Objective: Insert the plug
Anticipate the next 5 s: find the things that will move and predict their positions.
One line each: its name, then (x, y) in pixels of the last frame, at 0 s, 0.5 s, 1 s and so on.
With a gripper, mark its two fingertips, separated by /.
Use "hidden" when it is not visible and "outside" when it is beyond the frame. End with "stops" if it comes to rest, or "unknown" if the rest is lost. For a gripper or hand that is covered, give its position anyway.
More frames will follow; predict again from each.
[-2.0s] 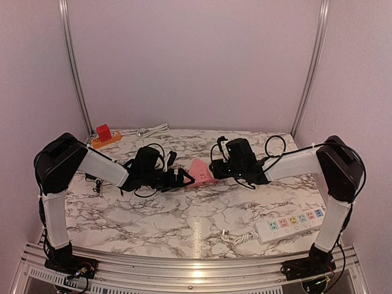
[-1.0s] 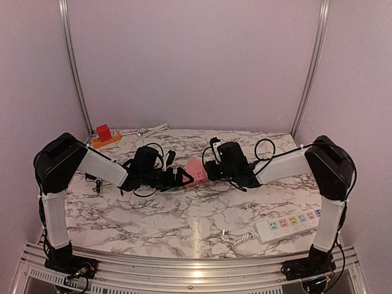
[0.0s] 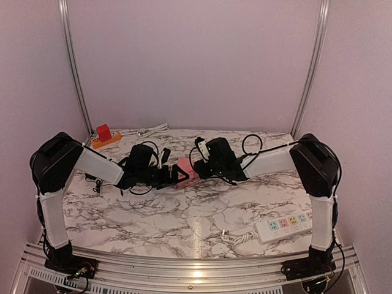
pink triangular power strip: (187, 171) (187, 173) (189, 175) (191, 178) (193, 179) stops
robot's left gripper: (175, 182)/(189, 177) (174, 183)/(187, 179) (173, 184)/(187, 179) (173, 185)/(187, 180) (173, 184)/(187, 179) (173, 184)/(187, 179) (173, 184)/(187, 179) (155, 163)/(169, 158) (130, 161)/(144, 149) (122, 169)/(136, 155) (92, 169)/(104, 152)
robot's right gripper: (196, 171)/(207, 166) (195, 171)/(206, 166) (198, 173)/(209, 168) (201, 175)/(212, 170) (202, 176)/(213, 171) (204, 180)/(216, 173) (207, 188)/(224, 179) (213, 173)/(235, 163) (214, 171)/(236, 163) (214, 173)/(235, 166) (213, 176)/(234, 169)

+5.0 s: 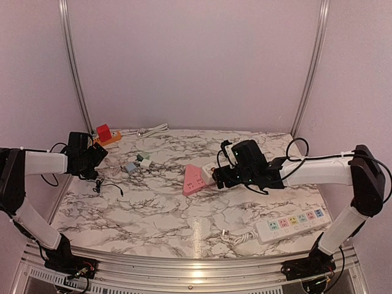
black plug adapter with cable: (91, 176) (91, 176) (92, 175) (94, 174) (98, 171) stops
robot's left gripper: (92, 169)/(104, 152) (87, 177)/(97, 159) (87, 179)/(96, 162) (91, 176)/(98, 162) (97, 174)/(103, 164) (108, 176)/(114, 167) (98, 173)/(105, 161) (91, 183)/(98, 172) (93, 185)/(99, 176) (98, 183)/(101, 179) (108, 182)/(109, 181)

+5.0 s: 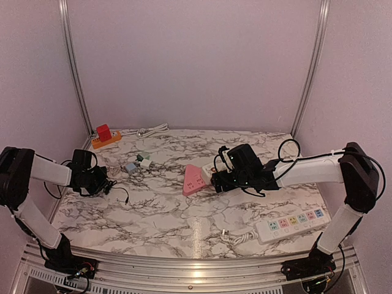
black plug adapter with cable: (101, 171) hidden hidden hidden hidden (127, 189) (132, 188) (136, 187) (145, 186) (156, 183) (158, 176)
robot's left gripper: (107, 182)/(108, 181) (135, 193)/(137, 192) (162, 198)/(168, 193) (133, 173)/(148, 163) (116, 187)/(132, 180) (119, 189)/(136, 185) (126, 189)/(137, 186) (130, 191)/(141, 188) (141, 187)/(150, 181) (151, 187)/(159, 179) (153, 182)/(162, 175)
robot's right gripper: (212, 181)/(231, 175) (212, 181)/(231, 175) (213, 177)/(232, 172) (213, 177)/(233, 171) (212, 177)/(232, 171) (212, 177)/(232, 171) (211, 180)/(231, 173) (203, 183)/(223, 174) (179, 200)/(195, 177) (167, 202)/(181, 177) (164, 196)/(175, 179)

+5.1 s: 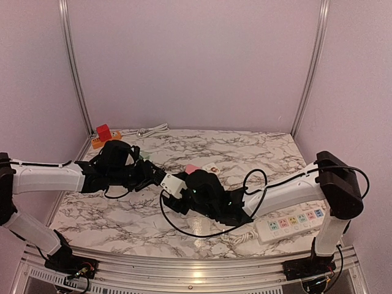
black plug adapter with cable: (157, 175) (158, 172) (160, 173) (166, 179) (172, 181) (177, 182) (181, 182) (188, 183) (192, 186) (192, 191) (193, 193)
robot's left gripper: (154, 180)/(163, 174) (154, 172)/(164, 168) (153, 168)/(165, 170) (162, 173)/(173, 185) (167, 179)/(178, 193) (166, 178)/(177, 192) (157, 167)/(179, 192) (169, 168)/(177, 192) (184, 182)/(185, 201) (187, 188)/(188, 203) (188, 189)/(189, 200)
robot's right gripper: (162, 195)/(173, 178) (158, 192)/(174, 173) (175, 159)/(190, 151) (177, 151)/(188, 150) (170, 182)/(180, 179) (171, 189)/(175, 187) (178, 186)/(180, 184) (194, 186)/(194, 181) (196, 193)/(197, 188) (197, 196)/(196, 191) (197, 198)/(197, 193)

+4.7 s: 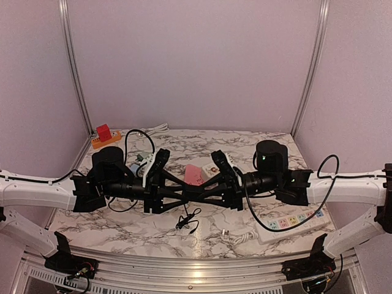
black plug adapter with cable: (193, 193) (193, 193) (192, 193) (192, 194) (193, 183) (183, 172) (174, 170) (174, 177) (183, 173) (186, 176) (188, 177)
robot's left gripper: (188, 187)/(188, 200) (189, 193)/(189, 200) (189, 190)/(190, 200) (189, 192)/(189, 197) (189, 182)/(190, 187) (188, 160)/(191, 164) (167, 162)/(171, 166) (173, 177)/(176, 181) (182, 173)/(185, 178) (183, 174)/(186, 178) (185, 176)/(187, 181)
robot's right gripper: (198, 198)/(197, 193) (197, 198)/(197, 193) (197, 198)/(196, 193) (196, 199)/(196, 194) (198, 200)/(201, 181) (220, 186)/(234, 168) (232, 176)/(249, 159) (233, 179)/(250, 163) stops

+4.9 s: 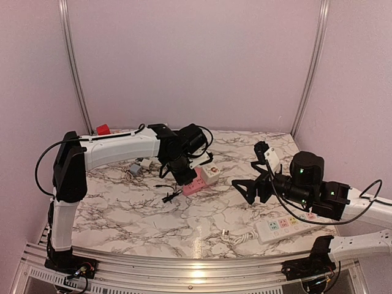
white cube adapter: (210, 173) (210, 174) (211, 174) (211, 174) (211, 174) (211, 175) (211, 175) (211, 175) (211, 175) (210, 174) (202, 171)

